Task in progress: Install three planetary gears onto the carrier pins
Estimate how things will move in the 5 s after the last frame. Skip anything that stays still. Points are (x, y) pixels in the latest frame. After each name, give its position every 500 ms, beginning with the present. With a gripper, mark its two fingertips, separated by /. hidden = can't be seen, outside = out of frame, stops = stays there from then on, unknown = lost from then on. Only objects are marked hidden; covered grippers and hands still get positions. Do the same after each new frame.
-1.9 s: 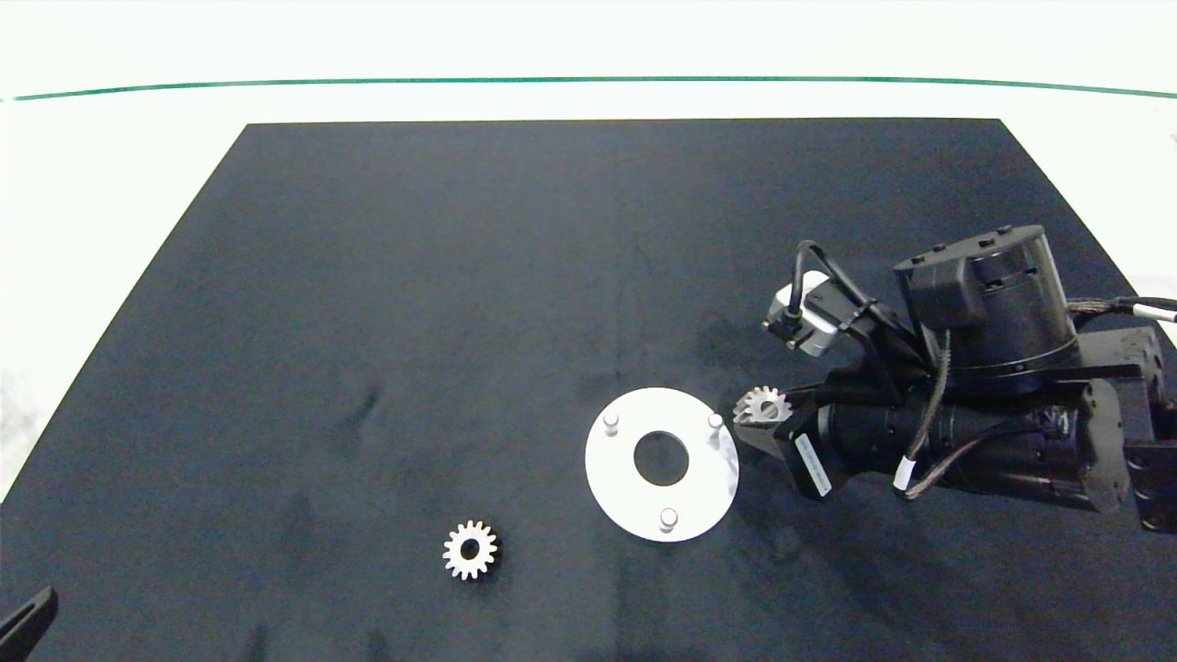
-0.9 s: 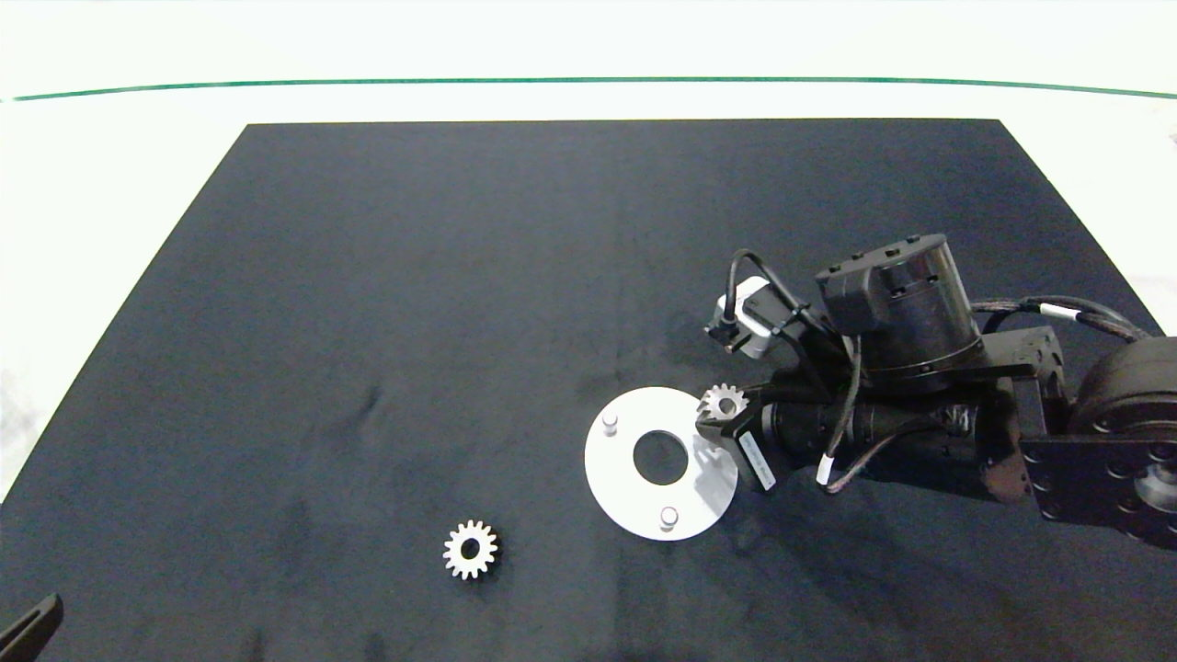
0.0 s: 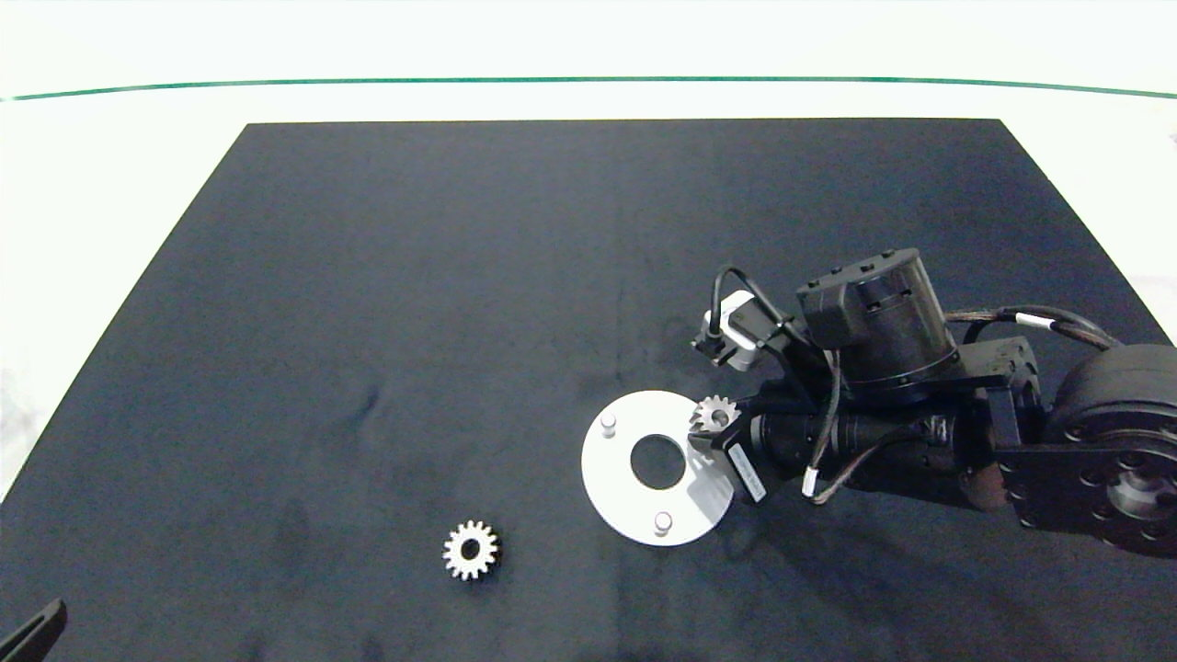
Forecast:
robot's left gripper: outside/(55, 622) outside/(54, 621) outside/(48, 622) outside/(39, 623) outside/(32, 628) outside/(30, 628) outside/(37, 633) stops
robot's right gripper: (674, 451)/(748, 388) (679, 447)/(754, 384) (774, 419)/(860, 359) (899, 387)/(1001, 349) (931, 385)/(1039, 365) (909, 402)/(1009, 387) (891, 396)/(987, 384) (890, 392)/(975, 381) (894, 392)/(966, 383) (901, 391)/(957, 384) (907, 389)/(949, 384)

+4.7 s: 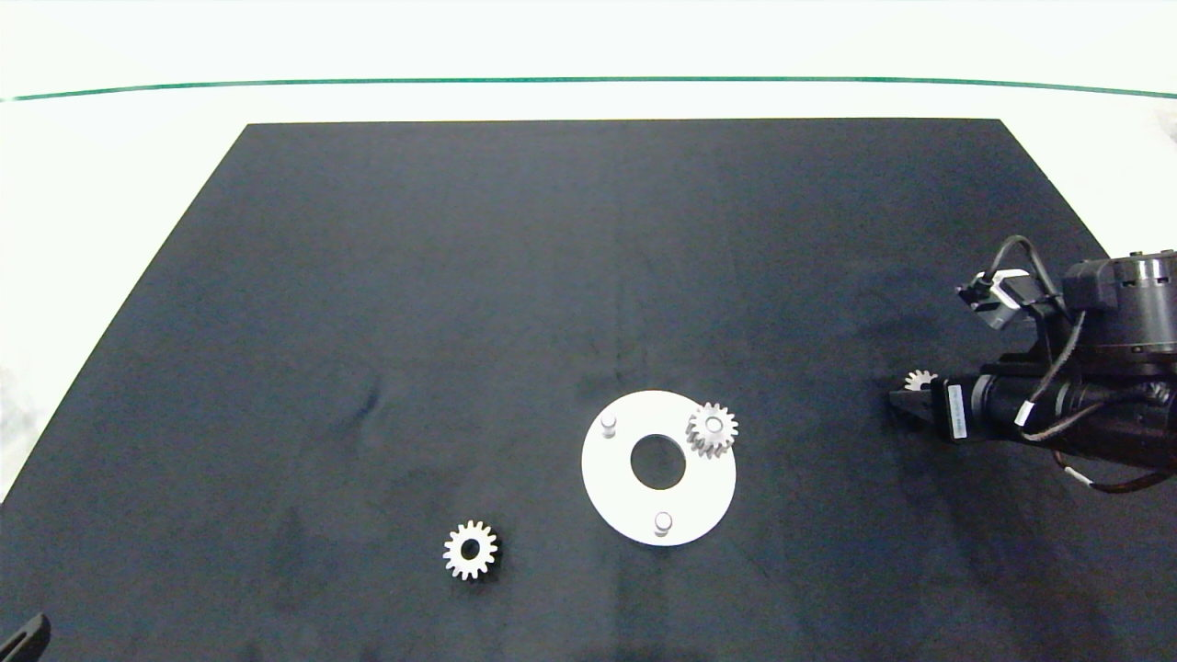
small silver gear: (925, 392) (929, 391) (932, 390) (928, 397) (903, 402) (851, 414) (789, 452) (727, 491) (694, 505) (677, 506) (664, 511)
robot's left gripper: outside/(36, 638) outside/(35, 638) outside/(35, 638) outside/(34, 640) outside/(23, 641) outside/(8, 649) outside outside outside stops
robot's right gripper: (903, 391)/(954, 385) (910, 390)/(947, 385) (917, 390)/(940, 387) (914, 389)/(935, 386) (892, 401)/(913, 394) (832, 414)/(851, 401) (765, 469)/(782, 450) (708, 508)/(725, 486) (675, 524)/(691, 502) (662, 516)/(679, 495) (650, 521)/(667, 499)

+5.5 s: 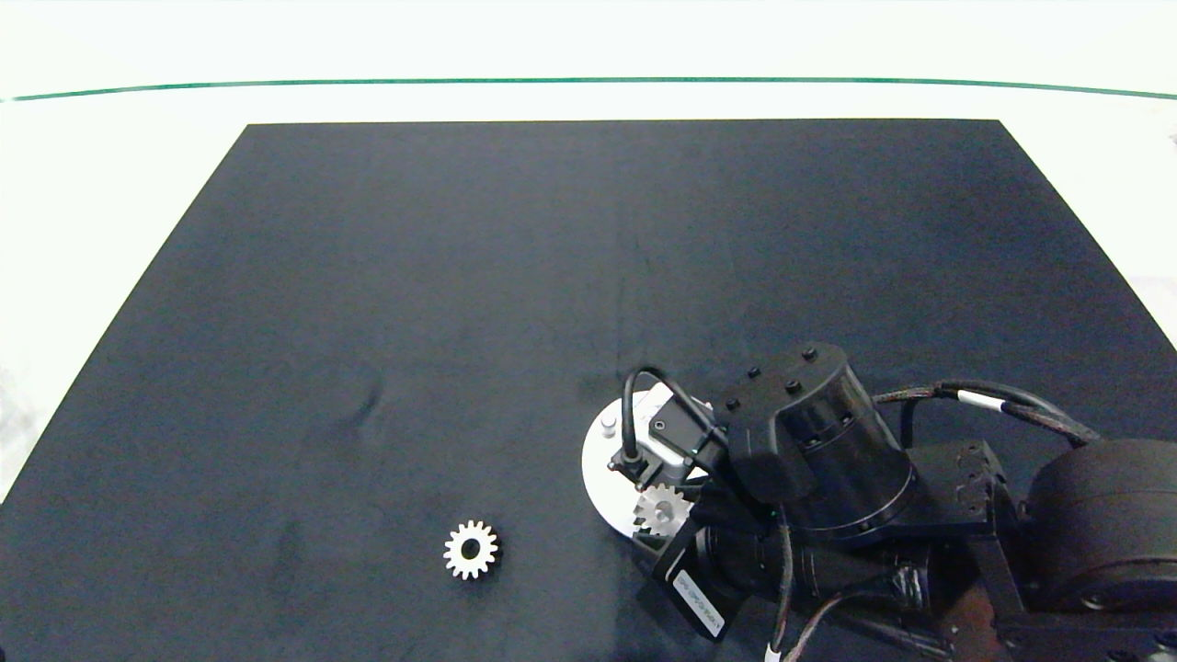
robot's left gripper: outside outside outside outside outside (91, 602)/outside (247, 554)/outside (335, 558)/outside (353, 533)/(420, 660) (397, 521)/(461, 647) (427, 516)/(488, 637)
robot's right gripper: (652, 520)/(669, 498) (659, 524)/(676, 502) (629, 563)/(703, 468) (633, 539)/(714, 451) (742, 413)/(839, 361) (860, 352)/(972, 315) (946, 315)/(1069, 284) (972, 293)/(1096, 265) (978, 291)/(1103, 264) stops

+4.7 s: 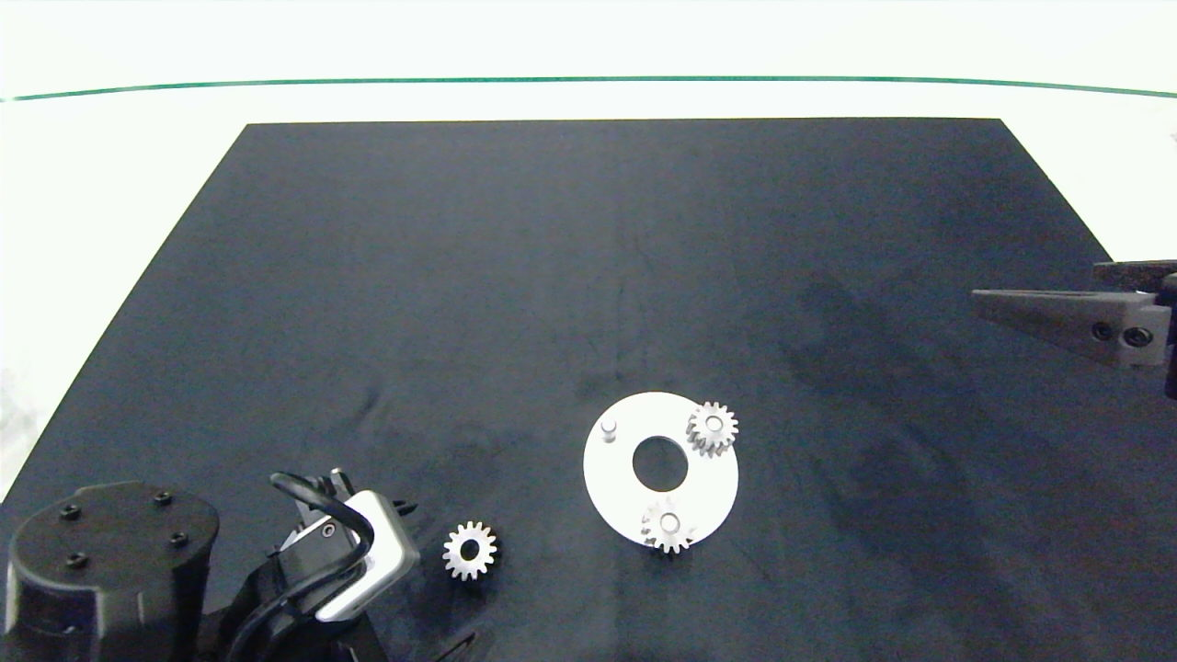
small silver gear: (471, 550) (471, 550) (471, 550) (471, 550) (471, 550) (472, 551) (477, 557) (480, 563) (480, 560) (484, 539) (507, 492)
robot's left gripper: (414, 516)/(476, 639) (442, 508)/(503, 625) (455, 513)/(514, 625) (462, 515)/(516, 613) (466, 524)/(512, 606) (470, 536)/(505, 600) (479, 543)/(505, 591) (483, 554)/(501, 584) (486, 557)/(498, 578) (490, 536)/(502, 558) (511, 485)/(524, 506)
robot's right gripper: (980, 293)/(1105, 265) (983, 296)/(1107, 268) (984, 297)/(1109, 269) (986, 297)/(1111, 269) (988, 297)/(1112, 269) (989, 296)/(1114, 268) (991, 293)/(1116, 266) (991, 293)/(1116, 265) (991, 295)/(1116, 267) (1002, 293)/(1127, 265) (1030, 297)/(1155, 269)

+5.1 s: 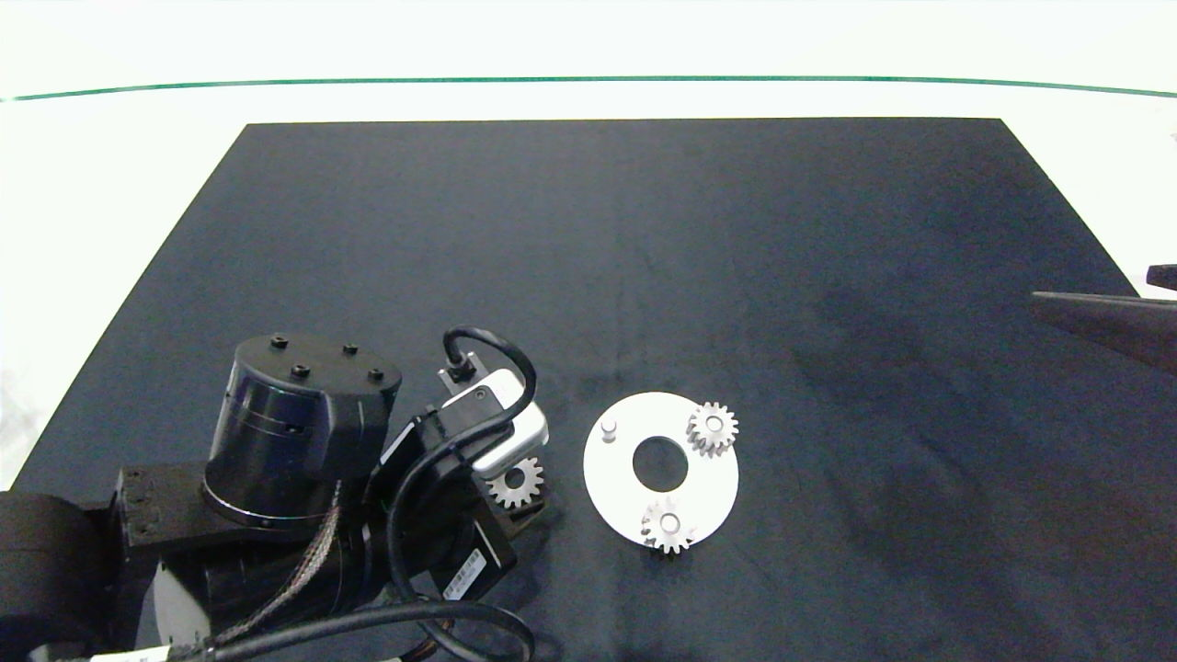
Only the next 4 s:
small silver gear: (515, 480) (568, 466) (609, 445) (616, 433) (611, 425) (607, 422) (608, 428) (606, 440) (607, 440)
robot's left gripper: (522, 475)/(535, 496) (573, 462)/(586, 483) (610, 440)/(623, 460) (618, 427)/(631, 445) (614, 416)/(627, 434) (609, 417)/(621, 434) (584, 392)/(648, 482) (576, 401)/(638, 493) (530, 394)/(598, 490)
robot's right gripper: (1041, 294)/(1166, 267) (1088, 282)/outside (1123, 305)/outside (1128, 320)/outside (1129, 322)/outside (1128, 322)/outside (1124, 328)/outside stops

